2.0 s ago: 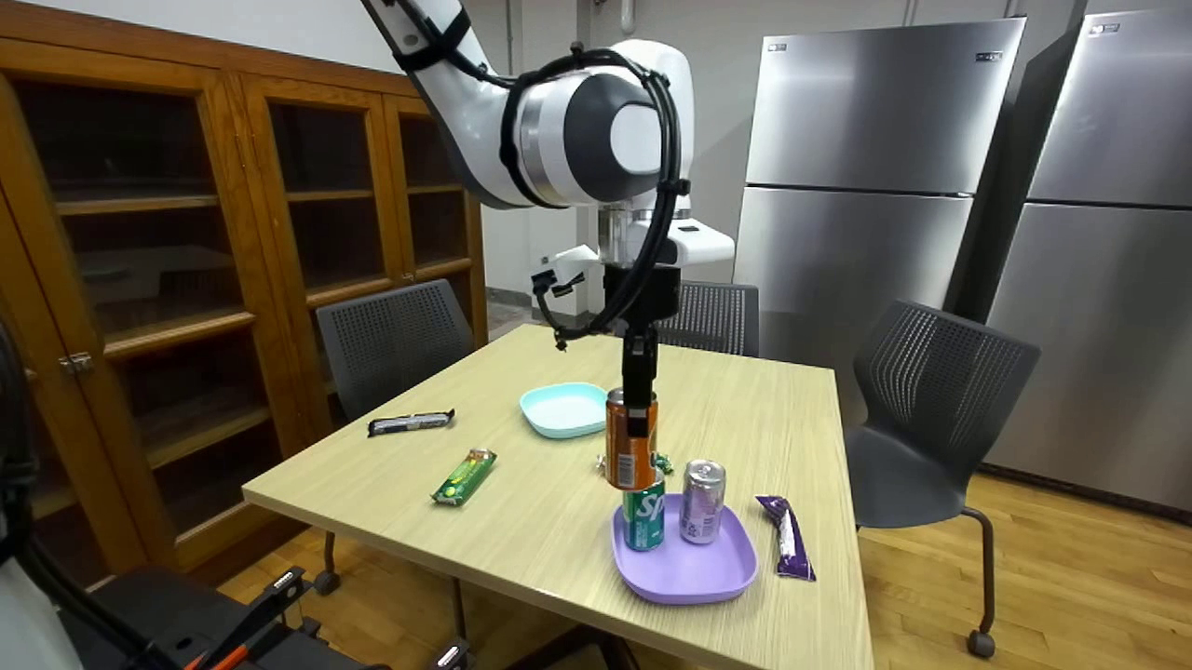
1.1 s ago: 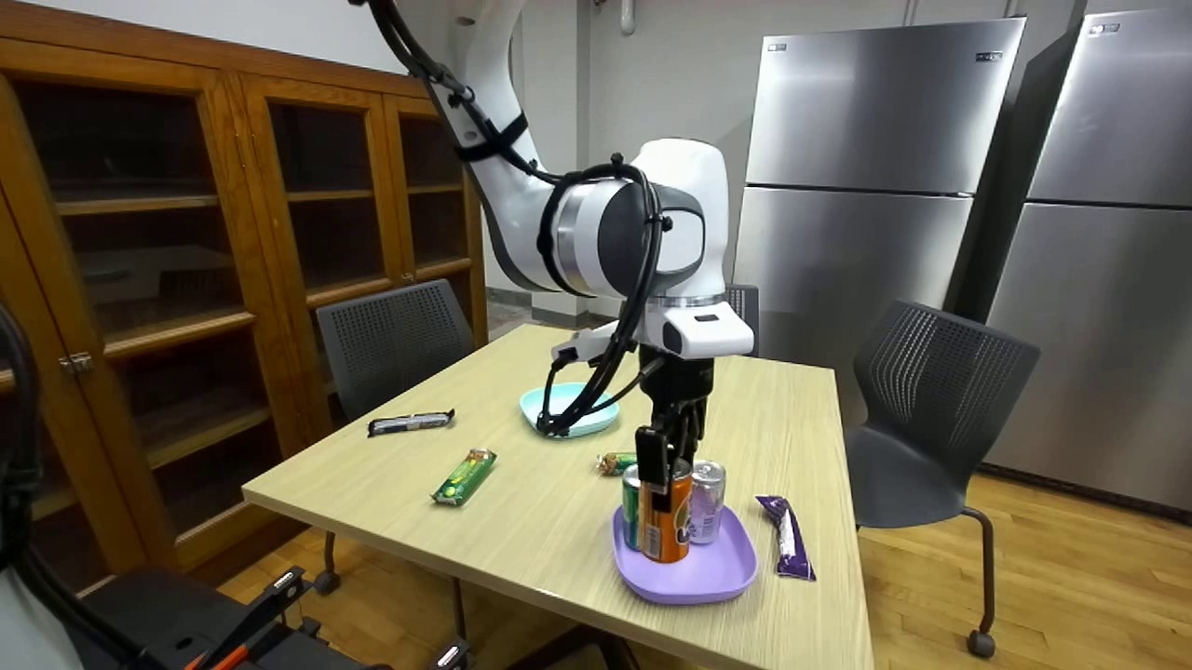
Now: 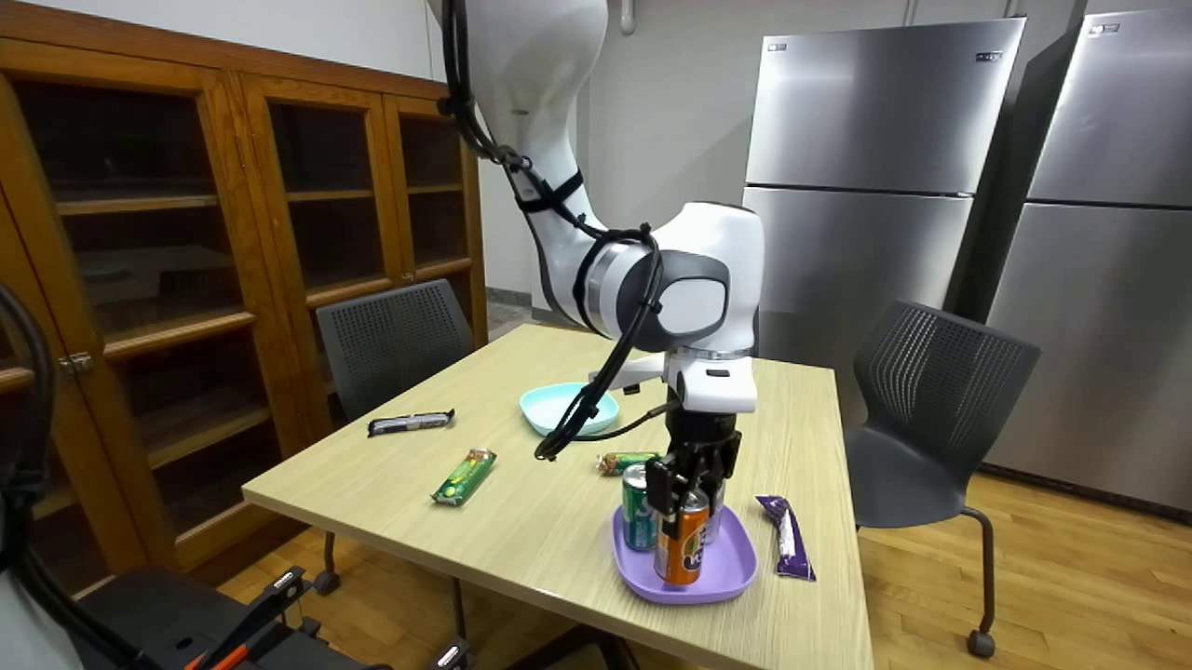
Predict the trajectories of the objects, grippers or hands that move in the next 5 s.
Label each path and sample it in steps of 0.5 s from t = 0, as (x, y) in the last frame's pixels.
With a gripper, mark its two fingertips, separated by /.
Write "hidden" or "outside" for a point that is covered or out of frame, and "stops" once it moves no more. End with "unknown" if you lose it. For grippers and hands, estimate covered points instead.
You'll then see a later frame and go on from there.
gripper: (675, 538)/(703, 516) (678, 544)/(708, 523) (678, 545)/(708, 526) (679, 534)/(723, 505) (691, 496)/(734, 465) (672, 441)/(709, 410) (628, 413)/(651, 382) (579, 391)/(586, 364) (535, 380)/(527, 357) (495, 380)/(473, 361) (452, 387)/(421, 373)

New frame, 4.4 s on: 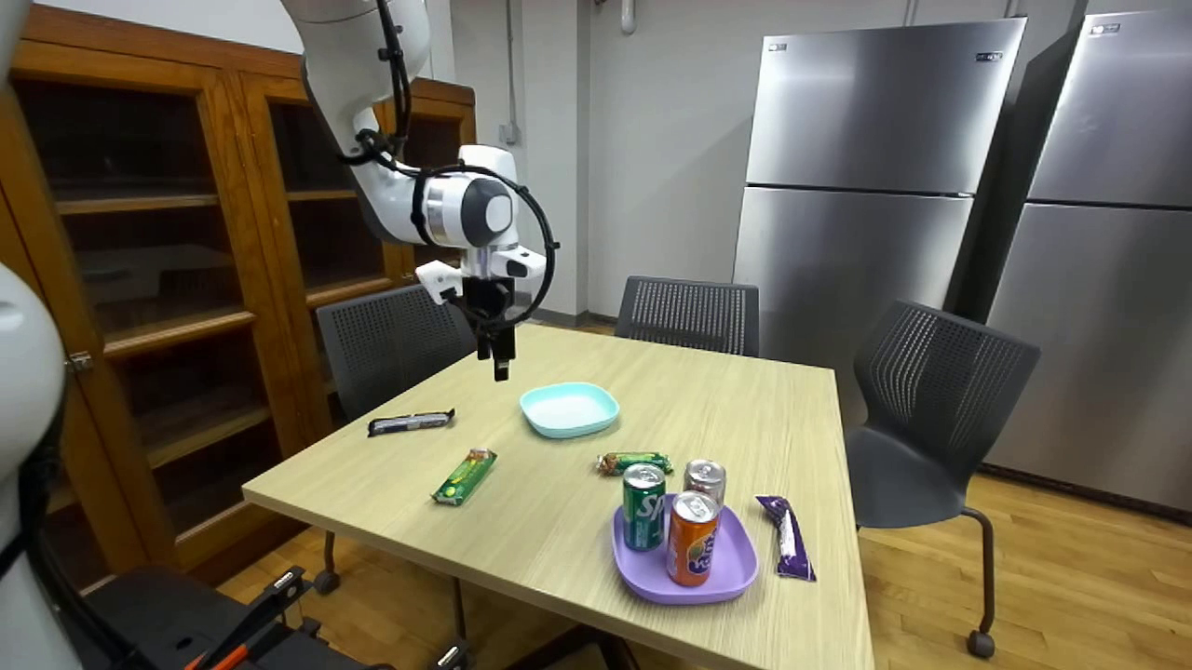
black and silver snack bar: (412, 423) (412, 423) (412, 423) (412, 423) (412, 423) (412, 423) (409, 419) (415, 403) (433, 382) (464, 374) (496, 377)
gripper: (504, 379)/(485, 360) (459, 384)/(429, 370) (433, 396)/(400, 383) (415, 408)/(386, 395) (411, 423)/(391, 408) (418, 428)/(404, 411) (420, 424)/(411, 413) (422, 407)/(419, 402) (442, 383)/(438, 378) (472, 376)/(469, 371) (506, 380)/(502, 375)

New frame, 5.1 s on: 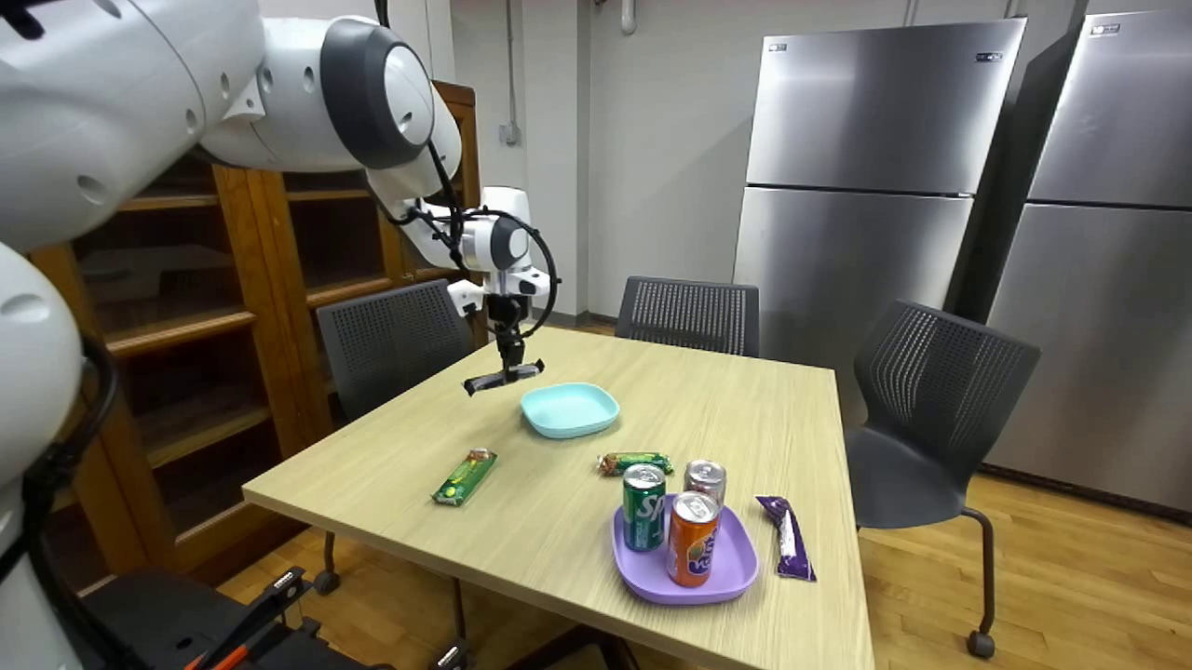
black and silver snack bar: (505, 378) (526, 380) (535, 384) (541, 387) (545, 392) (547, 398) stops
gripper: (513, 380)/(509, 376) (535, 383)/(532, 378) (542, 386)/(538, 382) (550, 390)/(547, 386) (551, 395)/(549, 391) (553, 396)/(546, 384) (548, 380)/(537, 365) (535, 368)/(525, 356) (522, 364)/(509, 354) (511, 363)/(495, 356) (503, 382)/(477, 376)

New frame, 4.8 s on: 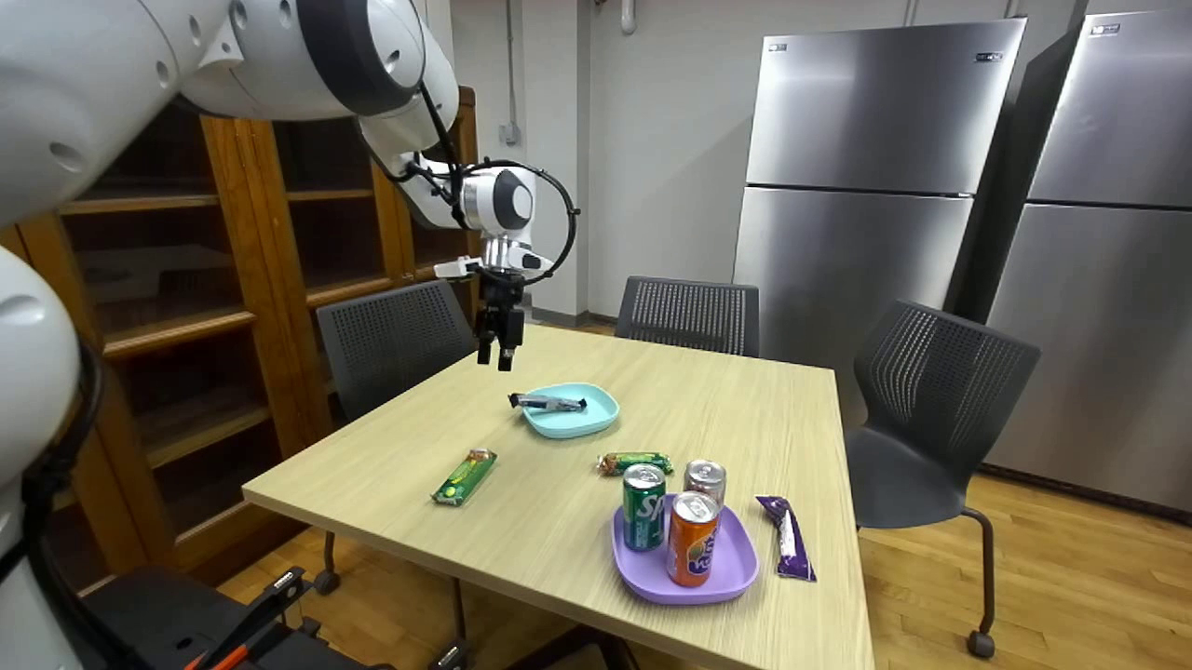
green snack bar: (466, 476) (466, 476) (466, 476) (466, 476) (466, 476) (466, 476) (466, 476) (466, 476) (465, 476) (467, 469) (475, 445)
gripper: (507, 371)/(484, 365) (496, 403)/(463, 397) (483, 437)/(440, 430) (479, 455)/(431, 450) (480, 460)/(432, 456) (479, 464)/(431, 460) (477, 460)/(430, 455) (480, 473)/(433, 468) (484, 476)/(440, 471) (475, 480)/(455, 478) (486, 452)/(466, 450)

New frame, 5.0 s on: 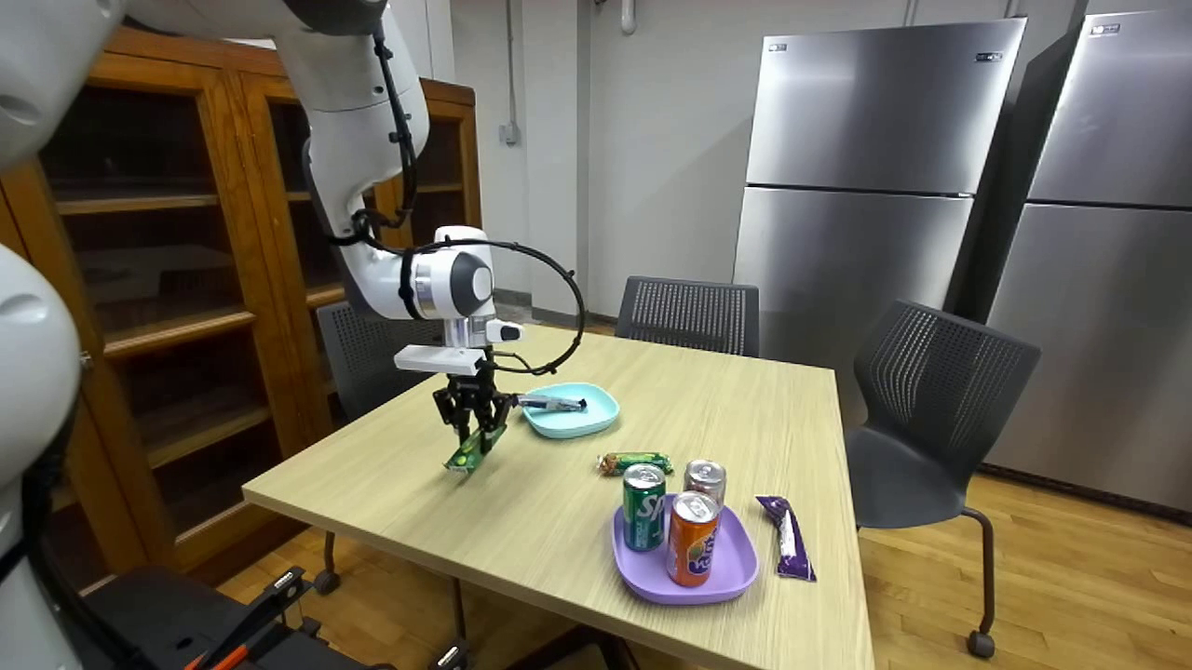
green snack bar: (475, 445) (499, 425) (519, 410) (531, 405) (543, 401) (552, 400) (563, 415) stops
gripper: (486, 452)/(466, 450) (508, 427)/(490, 424) (529, 415)/(513, 412) (539, 412)/(527, 406) (546, 408)/(539, 401) (553, 403)/(547, 396) (556, 404)/(547, 392) (549, 401)/(536, 385) (536, 408)/(517, 393) (536, 414)/(510, 402) (569, 423)/(538, 411)

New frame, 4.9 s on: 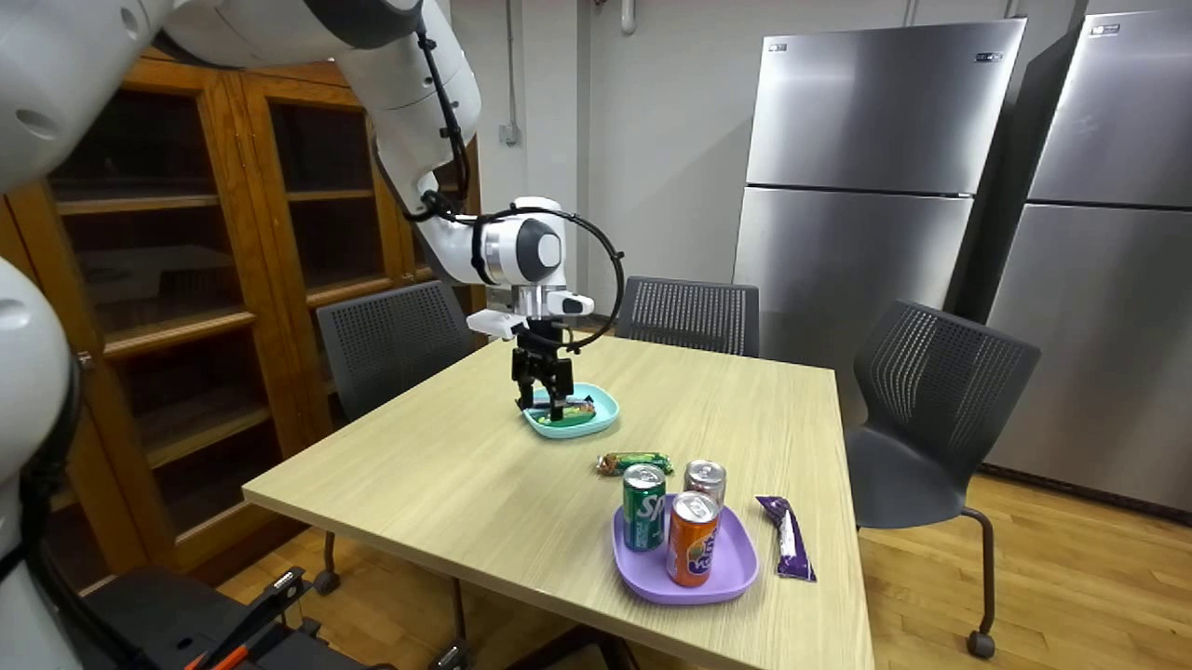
green and brown snack bar: (635, 463) (635, 463) (635, 463) (635, 463) (635, 463) (636, 456) (637, 449) (628, 438) (600, 418) (575, 402) (563, 399)
gripper: (557, 419)/(527, 408) (607, 436)/(574, 421) (636, 444)/(604, 425) (634, 461)/(605, 439) (642, 466)/(618, 442) (645, 471)/(624, 448) (644, 469)/(635, 458) (643, 442)/(634, 433) (618, 420)/(608, 412) (585, 408)/(574, 400) (574, 404)/(564, 398)

